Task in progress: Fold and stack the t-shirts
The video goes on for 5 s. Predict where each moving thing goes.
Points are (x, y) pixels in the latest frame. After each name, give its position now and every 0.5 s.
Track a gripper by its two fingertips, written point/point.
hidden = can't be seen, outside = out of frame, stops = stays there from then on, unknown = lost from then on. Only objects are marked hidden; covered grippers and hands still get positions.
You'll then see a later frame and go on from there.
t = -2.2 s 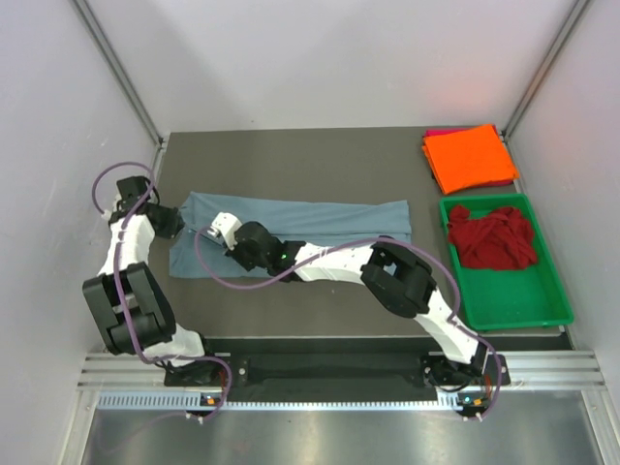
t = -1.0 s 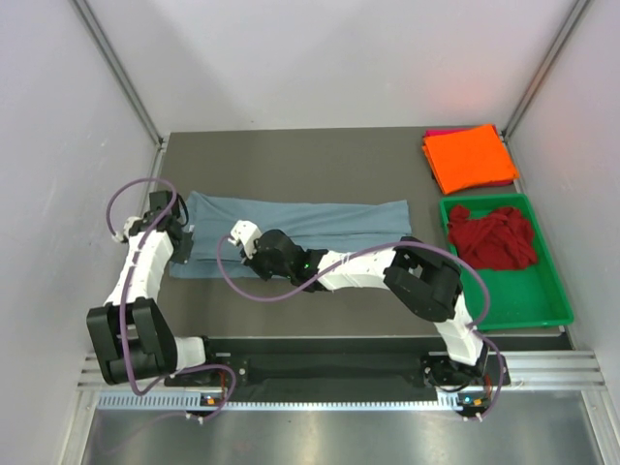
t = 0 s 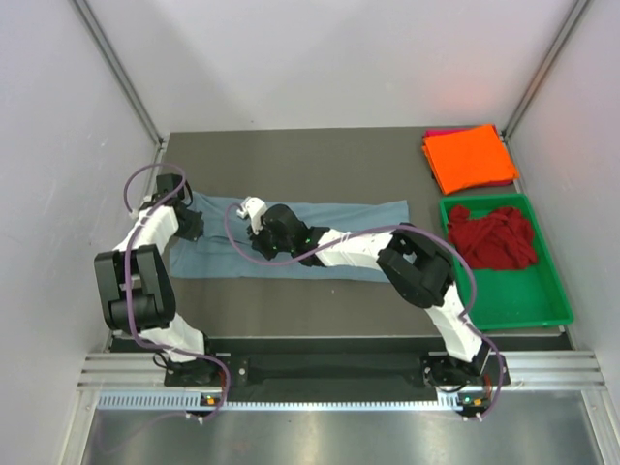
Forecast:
robot's left gripper: (201, 233)/(201, 233) (197, 221)/(202, 209) (200, 232)/(206, 224) (205, 235)/(210, 228) (205, 240)/(211, 233) (202, 239)/(207, 232) (197, 229)/(204, 222) (189, 203)/(196, 196) (196, 205)/(203, 199) (191, 211)/(199, 205) (191, 217)/(198, 211)
robot's right gripper: (253, 246)/(253, 246) (254, 237)/(257, 234) (257, 242)/(266, 236) (254, 248)/(262, 242) (255, 251)/(261, 246) (263, 253)/(263, 253) (264, 250)/(267, 248) (273, 241)/(276, 239) (280, 233)/(284, 230) (279, 233)/(283, 231) (283, 237)/(287, 235)

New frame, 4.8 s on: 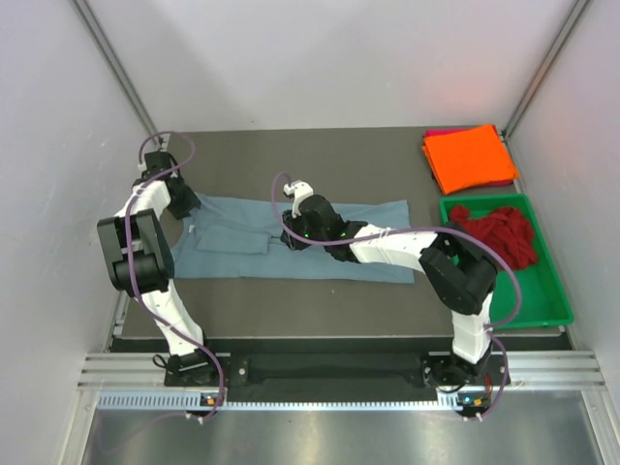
robot's left gripper: (190, 214)/(198, 208) (192, 219)/(198, 214) (195, 220)/(195, 220) (191, 225)/(192, 224) (193, 228)/(197, 225) (192, 228)/(197, 224) (195, 234)/(198, 232) (192, 234)/(192, 234) (189, 238)/(189, 238) (188, 228)/(190, 226) (202, 240)/(204, 238)
robot's right gripper: (282, 237)/(287, 235) (283, 235)/(287, 232) (283, 234)/(287, 232) (282, 233)/(286, 231) (284, 236)/(288, 234) (283, 237)/(288, 235) (284, 237)/(289, 235) (285, 237)/(290, 235) (284, 238)/(290, 235) (288, 241)/(293, 238) (296, 247)/(301, 245)

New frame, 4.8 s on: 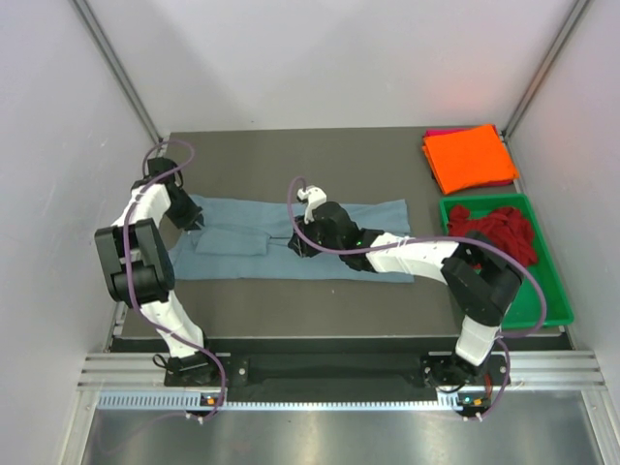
blue-grey t-shirt: (288, 240) (288, 240) (288, 240) (288, 240) (288, 240) (288, 240) (288, 240) (287, 234) (285, 221) stops
robot's left gripper: (200, 228)/(202, 226) (198, 239)/(200, 237) (193, 197)/(196, 194) (189, 203)/(192, 200) (186, 198)/(190, 193) (180, 213)/(187, 207) (182, 224)/(189, 218) (188, 201)/(188, 201) (211, 152)/(211, 152) (213, 153)/(214, 148) (207, 170)/(211, 164)
robot's right gripper: (290, 243)/(295, 241) (320, 256)/(324, 255) (353, 235)/(359, 235) (361, 237)/(367, 237) (363, 238)/(369, 238) (366, 238)/(372, 237) (363, 235)/(370, 234) (367, 231)/(373, 231) (372, 217)/(379, 217) (384, 221)/(391, 222) (404, 238)/(413, 238)

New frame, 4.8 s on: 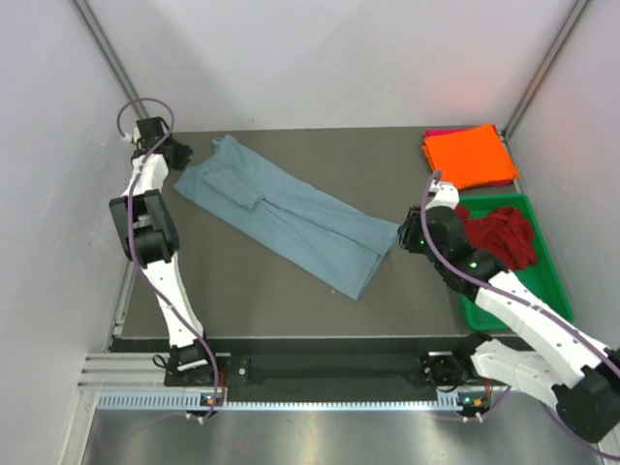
blue-grey t-shirt: (288, 217) (288, 217) (288, 217) (288, 217) (288, 219) (288, 227) (288, 242) (288, 247) (288, 247) (287, 246) (283, 242)
robot's left gripper: (191, 159)/(194, 153) (283, 233)/(290, 228) (324, 284)/(333, 280) (332, 286)/(342, 281) (349, 288)/(355, 285) (342, 308)/(342, 308) (309, 344)/(313, 343) (268, 242)/(280, 234) (184, 216)/(189, 206) (195, 203)/(200, 194) (199, 178)/(199, 178)
robot's right gripper: (401, 228)/(410, 229) (407, 254)/(416, 254) (404, 263)/(413, 263) (407, 265)/(416, 265) (407, 265)/(416, 265) (405, 268)/(414, 268) (388, 276)/(396, 275) (383, 269)/(391, 269) (386, 263)/(395, 262) (382, 262)/(392, 262) (379, 256)/(388, 256)

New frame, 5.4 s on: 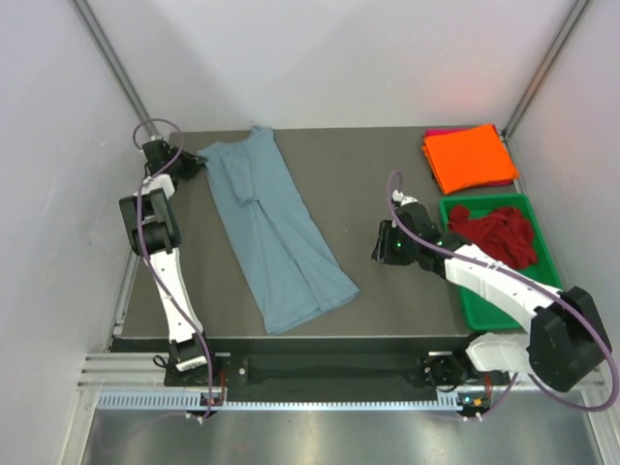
blue-grey t-shirt: (274, 232) (274, 232) (274, 232) (274, 232) (275, 233) (277, 233) (287, 237) (300, 242) stops
robot's left gripper: (206, 161)/(206, 160) (193, 198)/(198, 188) (230, 253)/(240, 244) (219, 236)/(229, 226) (228, 198)/(235, 190) (243, 189)/(249, 182) (256, 189)/(262, 183) (287, 192)/(294, 187) (298, 179)/(304, 175) (282, 188)/(289, 183) (282, 183)/(284, 182)
robot's right gripper: (374, 255)/(384, 256) (357, 261)/(366, 261) (350, 271)/(359, 271) (351, 278)/(359, 278) (345, 292)/(352, 291) (353, 288)/(353, 288) (356, 297)/(356, 297) (356, 323)/(356, 323) (353, 316)/(359, 316) (353, 300)/(361, 300) (353, 295)/(360, 295)

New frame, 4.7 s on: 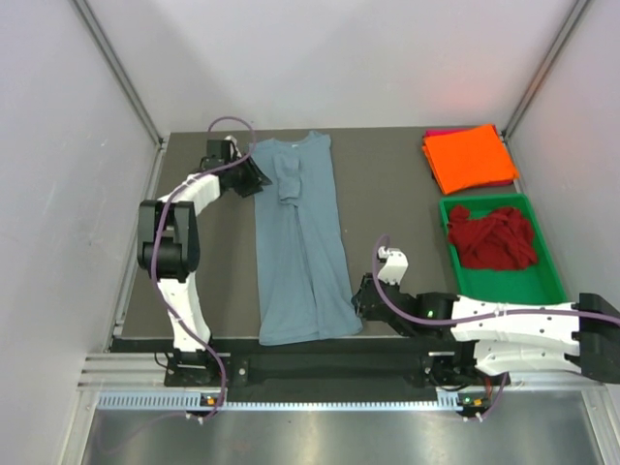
blue-grey t-shirt: (303, 241) (303, 241) (303, 241) (303, 241) (302, 239) (298, 232) stops
robot's left gripper: (264, 189)/(272, 183) (288, 189)/(288, 189) (280, 201)/(284, 199) (246, 168)/(253, 163) (255, 168)/(256, 167) (250, 160)/(255, 156) (246, 220)/(254, 216) (261, 277)/(265, 275) (268, 289)/(274, 286) (271, 286)/(277, 282) (246, 295)/(252, 291)
robot's right gripper: (354, 297)/(362, 297) (356, 297)/(363, 297) (357, 296)/(364, 296) (357, 296)/(365, 296) (352, 287)/(360, 286) (350, 279)/(357, 279) (345, 295)/(352, 293) (343, 293)/(351, 291) (355, 283)/(363, 281) (352, 273)/(359, 272) (297, 288)/(304, 286)

